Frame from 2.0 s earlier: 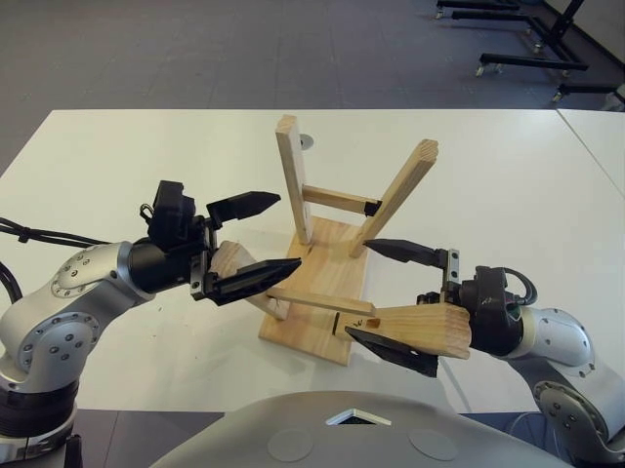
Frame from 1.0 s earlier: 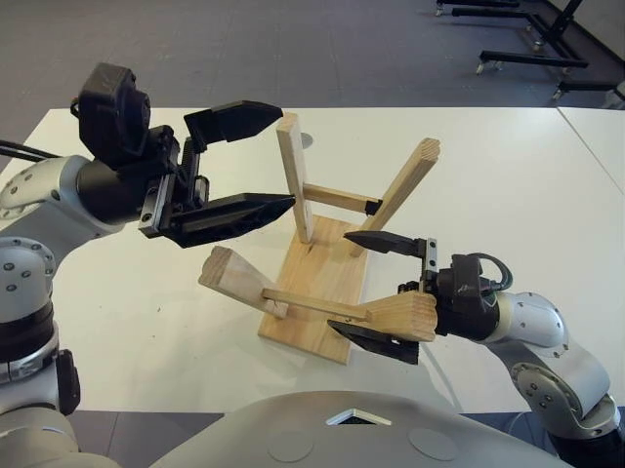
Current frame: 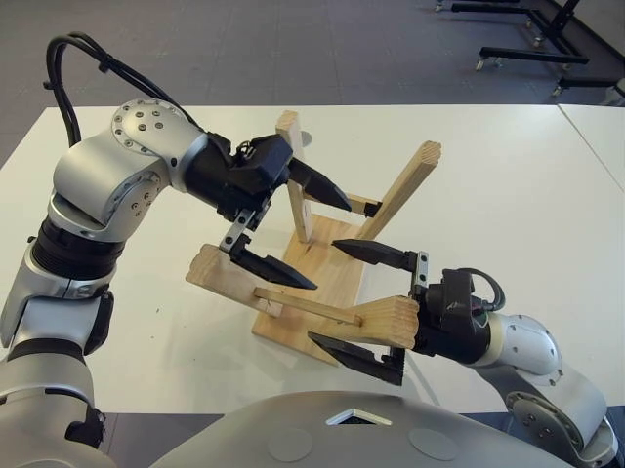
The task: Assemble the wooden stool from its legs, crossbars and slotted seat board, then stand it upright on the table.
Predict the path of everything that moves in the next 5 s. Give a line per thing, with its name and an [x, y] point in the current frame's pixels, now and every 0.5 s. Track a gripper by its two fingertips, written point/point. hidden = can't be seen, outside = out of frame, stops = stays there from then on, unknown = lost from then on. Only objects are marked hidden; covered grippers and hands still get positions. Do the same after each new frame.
wooden stool: [318, 258] [318, 258] [319, 258] [320, 258] [321, 257] [319, 257] [316, 256] [314, 255] [313, 254] [311, 253] [306, 249]
left gripper: [352, 210]/[317, 288] [350, 238]/[313, 317] [354, 241]/[324, 319] [357, 236]/[332, 311] [355, 234]/[334, 307] [349, 238]/[331, 309] [344, 242]/[328, 311] [340, 245]/[325, 312] [339, 244]/[327, 310] [338, 242]/[328, 308] [336, 232]/[330, 298]
right gripper: [331, 243]/[308, 332] [333, 247]/[304, 336] [335, 252]/[309, 343] [336, 252]/[313, 345] [338, 249]/[314, 342] [338, 250]/[316, 343] [337, 251]/[318, 344] [336, 253]/[319, 345] [334, 253]/[318, 346] [330, 249]/[316, 342] [324, 233]/[313, 322]

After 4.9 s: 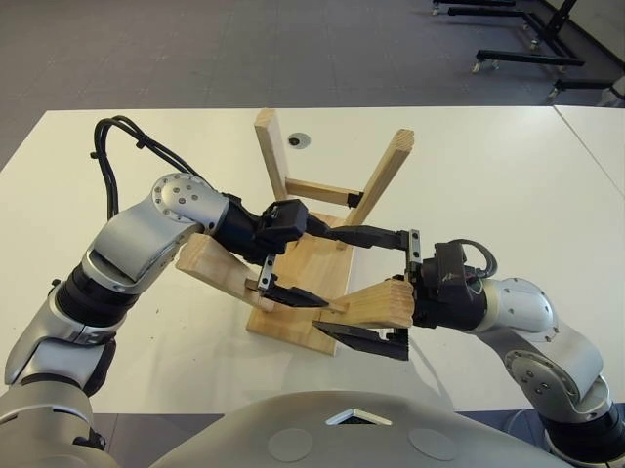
wooden stool: [307, 250] [306, 248] [306, 248] [309, 247] [311, 243] [314, 240] [316, 237] [325, 225] [330, 215] stops
left gripper: [336, 237]/[329, 304] [336, 212]/[336, 275] [232, 119]/[248, 182] [192, 227]/[182, 293] [225, 223]/[215, 293] [258, 218]/[249, 293] [291, 214]/[282, 293] [304, 199]/[305, 277] [300, 179]/[312, 252] [246, 111]/[269, 175] [251, 55]/[276, 125]
right gripper: [323, 233]/[312, 322] [329, 233]/[316, 323] [341, 229]/[325, 315] [344, 224]/[331, 311] [342, 219]/[329, 304] [341, 213]/[328, 297] [340, 208]/[326, 290] [357, 192]/[341, 264] [389, 164]/[365, 230] [451, 102]/[439, 182] [466, 26]/[494, 131]

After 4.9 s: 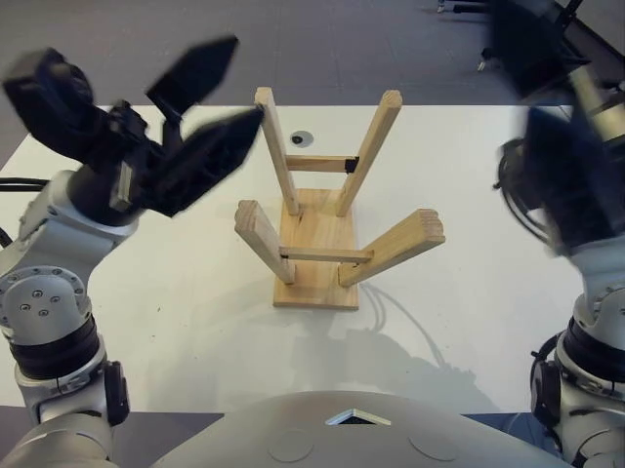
wooden stool: [329, 214] [336, 209] [334, 204] [316, 221] [305, 236] [305, 241] [306, 247] [299, 249] stops
left gripper: [236, 38]/[263, 109] [309, 121]/[331, 188] [250, 95]/[286, 139] [192, 72]/[238, 106] [177, 76]/[224, 113] [190, 97]/[234, 139] [203, 118]/[243, 164] [218, 115]/[259, 167] [157, 127]/[201, 182] [199, 269]/[213, 330] [250, 283]/[258, 328]
right gripper: [491, 0]/[528, 109] [367, 128]/[358, 216] [407, 130]/[377, 185] [372, 180]/[353, 242] [351, 201]/[342, 273] [372, 181]/[360, 248] [394, 161]/[377, 223] [396, 172]/[380, 236] [434, 207]/[404, 254] [424, 257]/[402, 310] [358, 272]/[353, 329]

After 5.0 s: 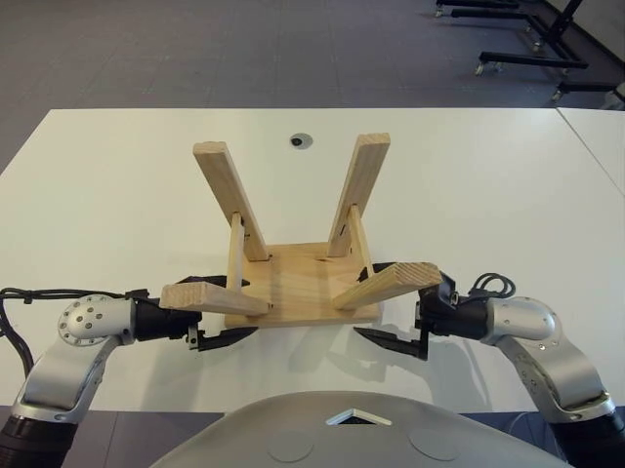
wooden stool: [299, 248] [304, 245] [305, 244] [306, 241] [304, 240] [302, 240] [287, 265] [287, 293] [295, 272] [279, 271] [275, 272]
left gripper: [250, 283]/[258, 328] [252, 290]/[262, 318] [254, 291]/[264, 315] [260, 295]/[268, 313] [257, 294]/[264, 312] [255, 293]/[261, 310] [237, 316]/[241, 336] [234, 337]/[235, 357] [255, 288]/[253, 306] [244, 279]/[240, 294] [226, 278]/[223, 295]
right gripper: [358, 272]/[353, 329] [358, 278]/[348, 340] [356, 276]/[346, 335] [355, 273]/[343, 332] [354, 278]/[345, 319] [353, 283]/[348, 305] [349, 313]/[346, 333] [360, 330]/[358, 348] [369, 288]/[363, 300] [380, 264]/[373, 266] [380, 264]/[373, 265]

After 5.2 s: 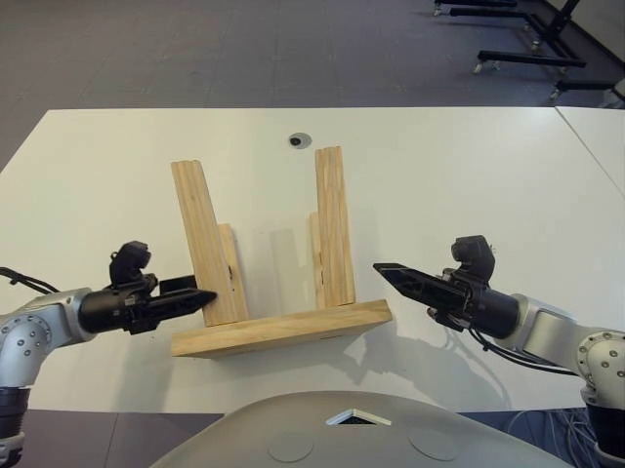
wooden stool: [274, 272] [275, 272] [275, 272] [271, 270] [264, 267] stops
left gripper: [220, 278]/[217, 294] [178, 286]/[180, 316] [183, 317]/[186, 360] [195, 329]/[200, 379] [191, 325]/[196, 372] [190, 320]/[189, 360] [194, 317]/[191, 358] [198, 315]/[194, 356] [202, 316]/[199, 357] [207, 320]/[206, 361] [206, 323]/[206, 367]
right gripper: [380, 264]/[373, 265] [411, 271]/[397, 300] [400, 283]/[388, 335] [371, 279]/[364, 335] [363, 264]/[354, 318] [360, 262]/[354, 316] [359, 271]/[359, 328] [358, 279]/[363, 339] [357, 268]/[365, 332] [357, 245]/[364, 314] [348, 265]/[352, 330]

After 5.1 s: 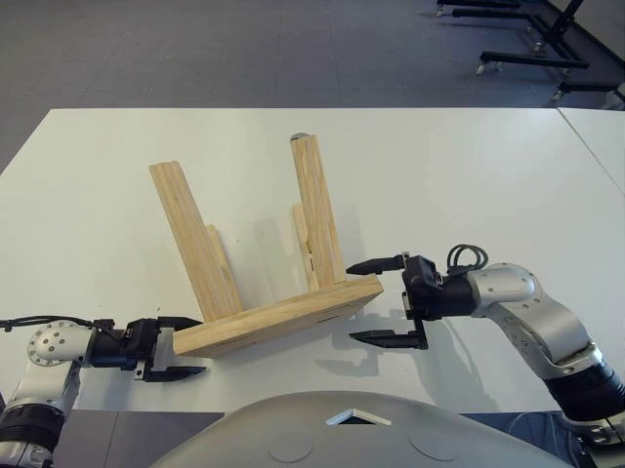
wooden stool: [265, 264] [265, 264] [259, 262] [246, 259] [244, 267] [253, 269] [280, 239] [307, 239] [335, 239] [342, 243] [330, 234]
left gripper: [206, 324]/[206, 369] [208, 322]/[207, 366] [208, 324]/[206, 364] [207, 327]/[207, 357] [208, 336]/[209, 356] [211, 339]/[213, 355] [218, 304]/[224, 320] [239, 316]/[248, 333] [261, 329]/[271, 345] [268, 302]/[263, 319] [273, 288]/[251, 327]
right gripper: [346, 271]/[350, 334] [337, 284]/[342, 346] [333, 296]/[336, 331] [324, 307]/[322, 329] [325, 319]/[322, 342] [340, 324]/[337, 346] [385, 289]/[380, 309] [436, 298]/[430, 317] [487, 308]/[481, 326] [474, 277]/[467, 284] [463, 249]/[456, 261]

